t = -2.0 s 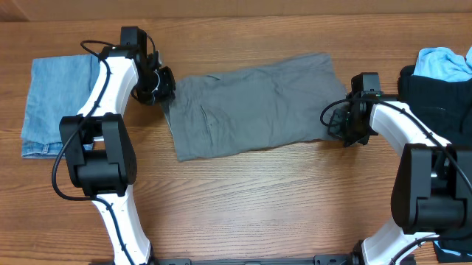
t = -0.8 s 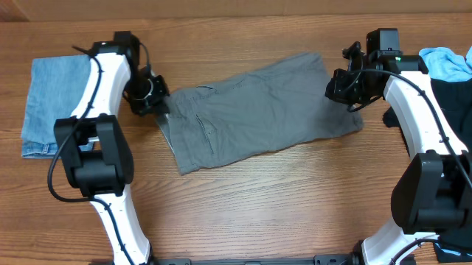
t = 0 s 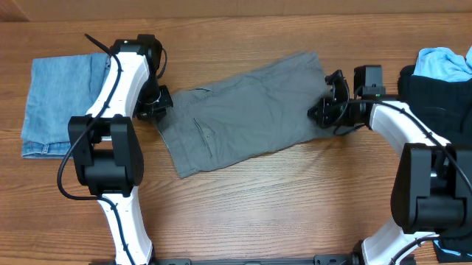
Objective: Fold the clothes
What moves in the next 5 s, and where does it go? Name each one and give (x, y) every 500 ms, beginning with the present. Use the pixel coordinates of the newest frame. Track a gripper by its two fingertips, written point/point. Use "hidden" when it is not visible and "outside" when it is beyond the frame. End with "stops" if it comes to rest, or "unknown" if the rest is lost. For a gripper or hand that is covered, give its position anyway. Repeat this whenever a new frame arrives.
grey shorts: (254, 114) (254, 114) (254, 114) (254, 114) (254, 114) (254, 114) (254, 114) (254, 114) (254, 114) (253, 113) (243, 106)
robot's left gripper: (151, 122)/(157, 121) (168, 97)/(174, 94) (191, 120)/(192, 119) (186, 124)/(187, 123) (177, 88)/(180, 87) (183, 101)/(185, 100) (180, 109)/(183, 108) (156, 102)/(170, 97) (148, 132)/(179, 117) (159, 150)/(183, 136) (165, 123)/(166, 123)
robot's right gripper: (311, 113)/(311, 113) (312, 120)/(312, 120) (316, 116)/(317, 117) (337, 109)/(339, 110) (350, 63)/(352, 63) (308, 69)/(310, 69) (306, 71)/(311, 72) (333, 44)/(353, 49) (352, 68)/(375, 73) (349, 71)/(374, 76) (348, 73)/(368, 77)

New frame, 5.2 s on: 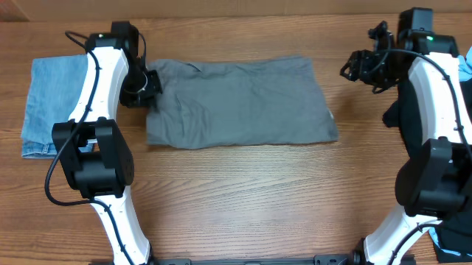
grey shorts: (239, 104) (220, 96) (216, 90) (220, 86) (223, 78) (224, 79) stops
robot's left gripper: (152, 105)/(153, 105) (138, 80)/(139, 80) (148, 71)/(149, 71) (158, 66)/(158, 66) (165, 56)/(166, 55) (167, 57)/(168, 57) (167, 58)/(168, 57) (173, 60)/(173, 60) (173, 60)/(173, 59) (172, 63)/(173, 62) (175, 63)/(175, 63)
robot's right gripper: (340, 75)/(358, 79) (282, 85)/(287, 85) (243, 96)/(243, 96) (225, 100)/(225, 100) (205, 112)/(205, 112) (206, 112)/(206, 112) (224, 77)/(224, 77) (218, 92)/(218, 92) (218, 85)/(218, 85) (234, 46)/(234, 46) (222, 72)/(222, 72)

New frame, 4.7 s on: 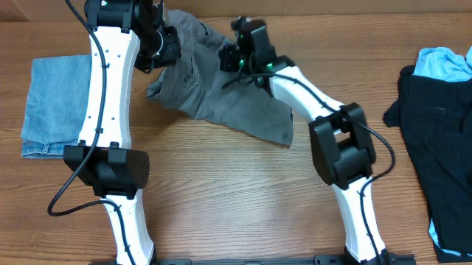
grey shorts: (225, 81) (228, 81) (238, 78) (250, 77) (258, 77) (260, 78) (267, 80) (275, 82) (288, 85) (297, 90) (297, 91)
robot's left gripper: (172, 63)/(173, 63) (183, 63)/(184, 63) (193, 55)/(193, 55) (215, 49)/(216, 49) (226, 55)/(227, 55) (241, 51)/(241, 50) (252, 53)/(253, 53) (254, 51)/(255, 51) (272, 59)/(273, 59) (288, 74)/(289, 74) (292, 86)/(294, 86)
robot's right gripper: (227, 56)/(227, 56) (223, 73)/(223, 73) (266, 45)/(267, 45) (287, 71)/(288, 71) (291, 99)/(291, 99) (274, 109)/(274, 109) (280, 107)/(280, 107) (306, 83)/(306, 83) (323, 86)/(323, 86) (354, 90)/(354, 90) (355, 91)/(355, 91)

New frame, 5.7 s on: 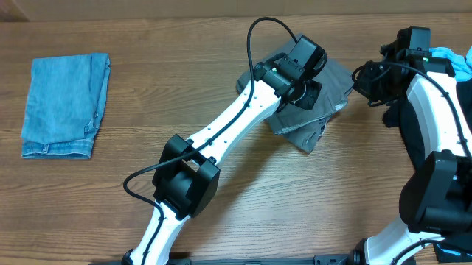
grey shorts: (298, 92) (298, 92) (298, 92) (293, 97) (288, 103) (282, 109) (282, 109) (282, 109) (281, 109) (288, 105) (290, 104)
robot's left gripper: (299, 90)/(312, 95) (245, 94)/(261, 95) (256, 111)/(271, 110) (247, 120)/(263, 119) (202, 110)/(218, 105) (173, 109)/(191, 103) (170, 111)/(189, 104) (170, 111)/(189, 104) (171, 112)/(189, 105) (171, 112)/(189, 105) (192, 109)/(207, 101)
robot's right gripper: (355, 89)/(355, 89) (345, 79)/(361, 86) (352, 71)/(371, 71) (337, 68)/(362, 64) (313, 97)/(330, 95) (299, 116)/(324, 122) (311, 106)/(338, 111) (307, 114)/(330, 117) (318, 123)/(319, 123) (327, 101)/(327, 101) (329, 96)/(329, 96)

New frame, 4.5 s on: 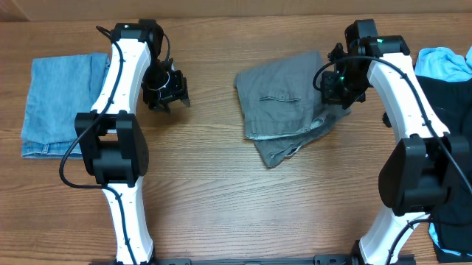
robot's left gripper: (171, 112)/(189, 105) (192, 109)/(207, 101) (251, 134)/(251, 134) (241, 137)/(241, 137) (230, 133)/(233, 132) (216, 127)/(223, 125) (216, 127)/(223, 125) (216, 127)/(222, 125) (208, 125)/(214, 123) (215, 125)/(219, 123) (263, 146)/(263, 146)
robot's right gripper: (327, 101)/(327, 101) (329, 96)/(329, 96) (324, 91)/(324, 91) (317, 96)/(334, 99) (318, 108)/(336, 110) (314, 115)/(330, 118) (314, 119)/(332, 123) (321, 122)/(321, 122) (324, 102)/(324, 102) (335, 92)/(335, 92) (335, 91)/(335, 91)

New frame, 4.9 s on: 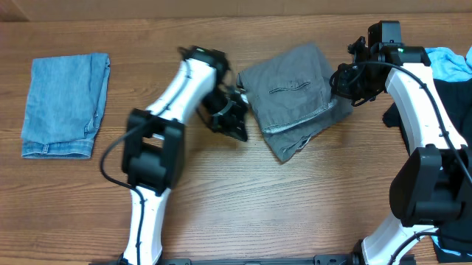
robot's left gripper: (250, 141)/(250, 141) (284, 148)/(284, 148) (285, 151)/(285, 151) (291, 133)/(291, 133) (279, 143)/(279, 143) (276, 147)/(276, 148) stops
robot's right gripper: (335, 91)/(335, 91) (335, 92)/(335, 92) (335, 92)/(335, 92) (335, 93)/(335, 93) (335, 94)/(335, 94) (328, 92)/(343, 96) (324, 109)/(339, 112) (316, 113)/(335, 114) (317, 117)/(332, 118) (316, 119)/(329, 119) (311, 120)/(332, 121)

